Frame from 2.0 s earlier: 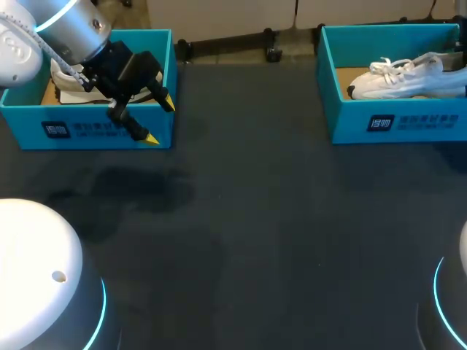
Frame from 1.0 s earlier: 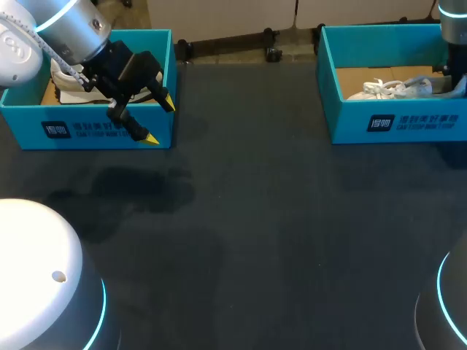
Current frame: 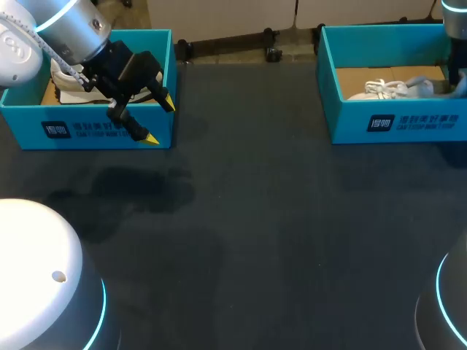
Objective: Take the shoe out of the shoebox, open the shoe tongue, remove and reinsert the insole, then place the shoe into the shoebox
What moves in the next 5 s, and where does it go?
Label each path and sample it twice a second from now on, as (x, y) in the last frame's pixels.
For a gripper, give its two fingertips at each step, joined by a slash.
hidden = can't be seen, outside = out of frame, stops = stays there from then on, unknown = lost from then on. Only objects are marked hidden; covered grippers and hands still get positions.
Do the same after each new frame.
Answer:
robot's left gripper: (170, 112)/(156, 142) (170, 112)/(156, 142) (170, 112)/(156, 142) (170, 112)/(156, 142) (170, 112)/(156, 142) (170, 112)/(156, 142) (170, 112)/(156, 142) (170, 112)/(156, 142) (170, 112)/(156, 142) (166, 106)/(155, 136) (134, 87)/(109, 116)
robot's right gripper: (459, 91)/outside (466, 88)/outside (461, 94)/(464, 94) (451, 92)/outside (444, 81)/outside (440, 70)/outside (426, 77)/(466, 79) (413, 89)/(454, 87) (417, 103)/(457, 100) stops

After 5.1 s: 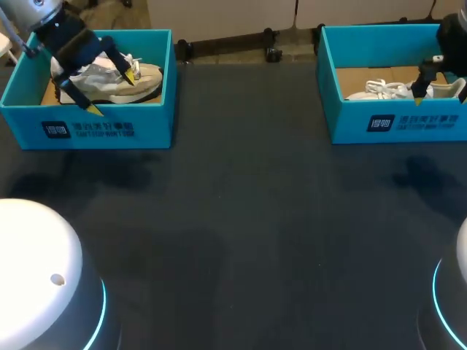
robot's left gripper: (131, 86)/(103, 114) (134, 91)/(97, 107) (127, 79)/(91, 88) (95, 65)/(60, 67) (66, 57)/(32, 55) (63, 56)/(30, 52) (64, 56)/(31, 53) (66, 53)/(41, 50) (59, 56)/(44, 54) (64, 64)/(46, 62) (65, 70)/(47, 69)

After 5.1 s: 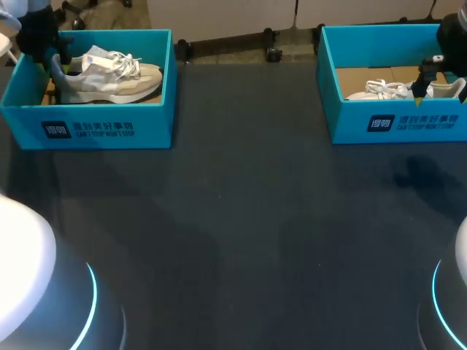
beige and white sneaker: (105, 79) (105, 79) (107, 77) (101, 64) (91, 44) (80, 26) (84, 19) (97, 19) (112, 21) (139, 36) (175, 70)
robot's left gripper: (65, 71)/(47, 70) (65, 77)/(47, 76) (60, 80)/(54, 80) (56, 72)/(51, 71) (42, 44)/(37, 43) (27, 23)/(21, 23) (26, 22)/(20, 22) (42, 17)/(35, 16) (52, 20)/(45, 20) (77, 37)/(69, 37) (108, 74)/(100, 73)

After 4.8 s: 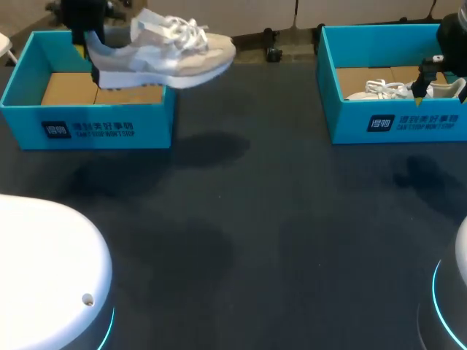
beige and white sneaker: (159, 54) (198, 95) (228, 119) (241, 132) (251, 146) (260, 160) (260, 167) (261, 183) (262, 203) (262, 219) (260, 222)
robot's left gripper: (94, 58)/(87, 57) (130, 98)/(123, 97) (163, 121)/(155, 120) (167, 123)/(159, 122) (176, 145)/(168, 144) (182, 160)/(174, 159) (182, 161)/(174, 160) (188, 189)/(181, 189) (193, 209)/(186, 209) (196, 220)/(189, 220) (199, 222)/(184, 221)

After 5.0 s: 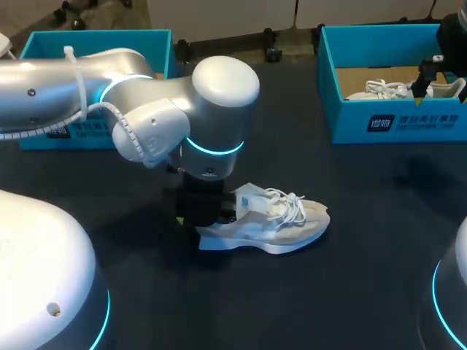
robot's left gripper: (199, 222)/(184, 221) (211, 213)/(172, 214) (200, 195)/(160, 205) (191, 189)/(151, 203) (179, 190)/(145, 214) (173, 191)/(150, 222) (165, 200)/(155, 230) (160, 208)/(154, 238) (160, 209)/(155, 240) (171, 207)/(168, 237) (191, 208)/(189, 238)

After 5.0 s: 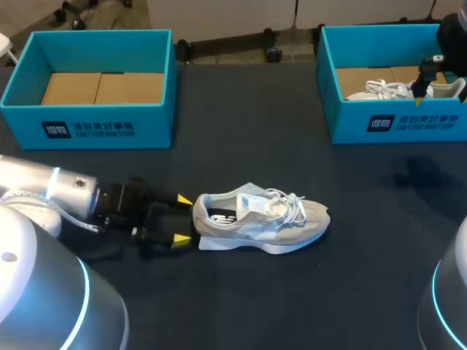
beige and white sneaker: (260, 222) (260, 222) (260, 222) (260, 222) (257, 217) (253, 216) stops
robot's left gripper: (191, 208)/(189, 238) (205, 209)/(203, 239) (216, 211)/(214, 241) (223, 213)/(221, 241) (220, 209)/(217, 236) (217, 207)/(213, 234) (217, 207)/(213, 234) stops
robot's right gripper: (417, 104)/(458, 101) (417, 104)/(458, 101) (417, 104)/(458, 101) (417, 104)/(458, 101) (417, 104)/(458, 101) (417, 104)/(458, 101) (417, 104)/(458, 101) (415, 99)/(456, 100) (410, 105)/(450, 108) (406, 105)/(447, 109) (405, 106)/(446, 110)

